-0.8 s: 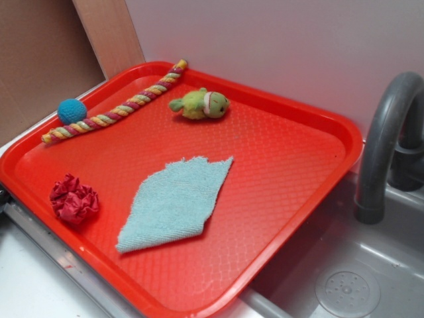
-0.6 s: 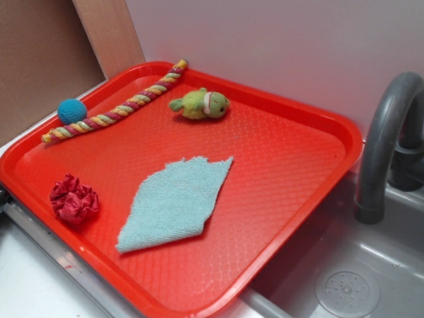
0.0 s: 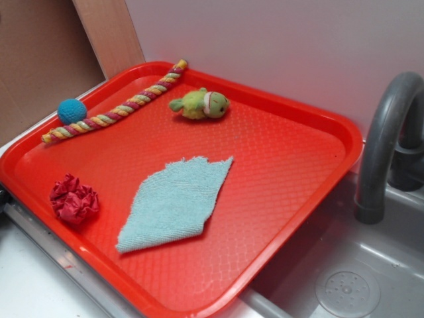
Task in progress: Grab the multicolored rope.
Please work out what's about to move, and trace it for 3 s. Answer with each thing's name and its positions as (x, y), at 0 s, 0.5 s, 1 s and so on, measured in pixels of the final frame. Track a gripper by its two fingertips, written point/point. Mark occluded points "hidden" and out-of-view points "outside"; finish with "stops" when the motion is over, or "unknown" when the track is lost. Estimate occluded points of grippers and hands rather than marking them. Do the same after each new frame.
black robot gripper: outside (58, 22)/(88, 27) (88, 51)/(118, 59) (115, 92)/(144, 103) (125, 101)/(152, 114) (129, 104)/(148, 114) (131, 105)/(145, 114)

